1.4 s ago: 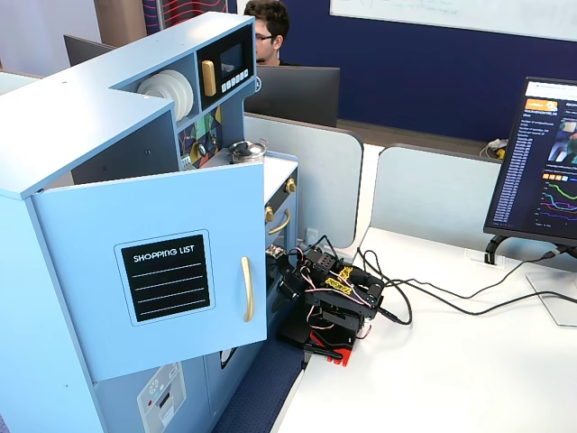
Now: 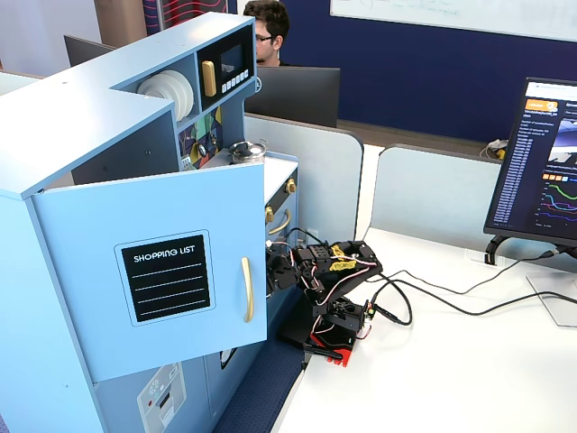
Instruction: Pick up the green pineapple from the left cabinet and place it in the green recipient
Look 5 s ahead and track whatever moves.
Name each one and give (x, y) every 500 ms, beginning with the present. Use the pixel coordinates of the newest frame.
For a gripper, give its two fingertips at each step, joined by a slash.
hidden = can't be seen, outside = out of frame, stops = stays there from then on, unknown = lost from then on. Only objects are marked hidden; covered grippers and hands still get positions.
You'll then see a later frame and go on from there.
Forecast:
black robot gripper: (227, 292)/(231, 287) (207, 284)/(213, 273) (188, 284)/(197, 267) (171, 286)/(181, 268) (160, 287)/(171, 270) (154, 288)/(164, 272) (155, 283)/(161, 272) (175, 262)/(182, 251) (201, 224)/(208, 215) (199, 195)/(206, 188) (196, 180)/(205, 173)

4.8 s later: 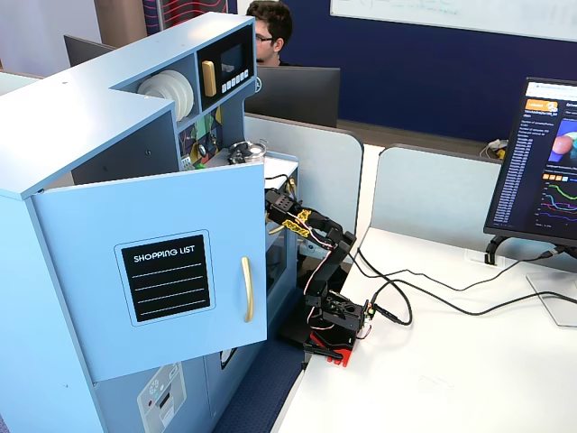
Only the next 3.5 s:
black robot gripper: (197, 178)/(206, 171) (194, 183)/(205, 175) (190, 189)/(203, 179) (196, 205)/(210, 195) (217, 238)/(229, 227) (233, 272)/(242, 263) (243, 297)/(247, 291) (247, 305)/(251, 300)

